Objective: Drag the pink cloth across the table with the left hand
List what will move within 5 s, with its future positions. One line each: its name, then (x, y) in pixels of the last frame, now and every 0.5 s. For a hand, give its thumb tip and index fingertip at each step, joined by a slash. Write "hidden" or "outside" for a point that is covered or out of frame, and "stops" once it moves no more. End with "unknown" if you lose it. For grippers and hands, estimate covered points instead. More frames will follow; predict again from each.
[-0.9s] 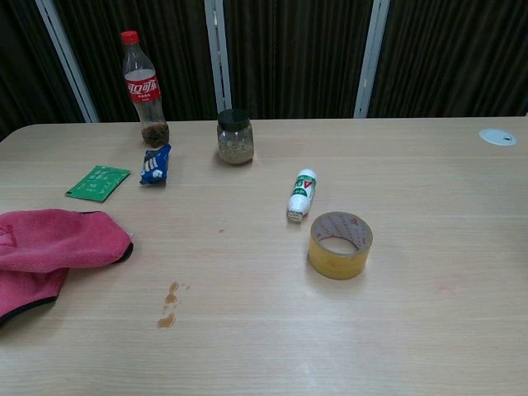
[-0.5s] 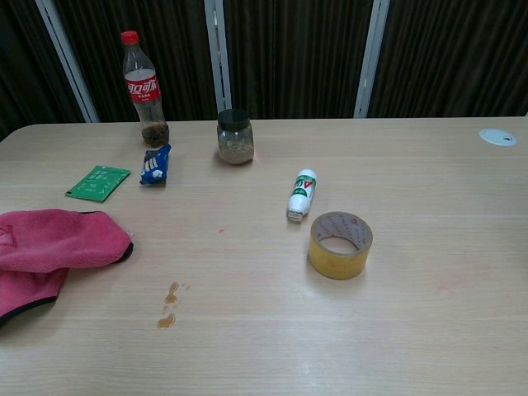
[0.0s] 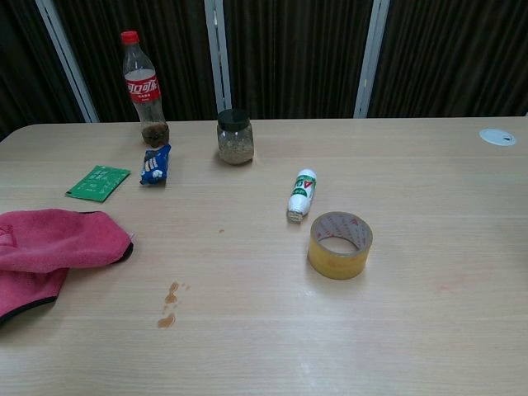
pink cloth: (45, 254) (45, 254) (45, 254) (46, 255) (50, 256) (54, 254) (98, 241) (164, 269) (178, 288) (118, 269) (92, 252)
left robot hand: outside outside (0, 250)/(6, 185) (1, 261)/(11, 204) (8, 266)/(14, 240) (20, 250)/(26, 230) (73, 228)/(78, 206) (148, 262)/(153, 236) (154, 287)/(160, 262) (84, 262)/(89, 240) (63, 240)/(67, 219)

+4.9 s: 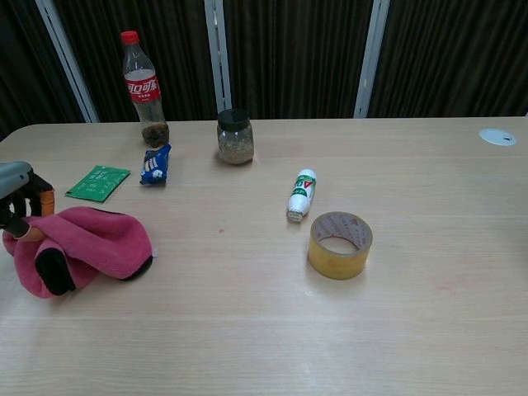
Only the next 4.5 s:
pink cloth: (78, 248) (149, 267) (142, 261) (103, 244) (45, 221) (43, 217) (43, 224) (43, 231) (41, 241) (40, 245)
left robot hand: (44, 236)/(48, 215) (141, 257)/(146, 233) (120, 248)/(125, 226) (70, 228)/(75, 208) (8, 202)/(13, 183) (11, 194)/(35, 153) (10, 204)/(30, 123) (3, 213)/(28, 141) (0, 215)/(33, 154) outside

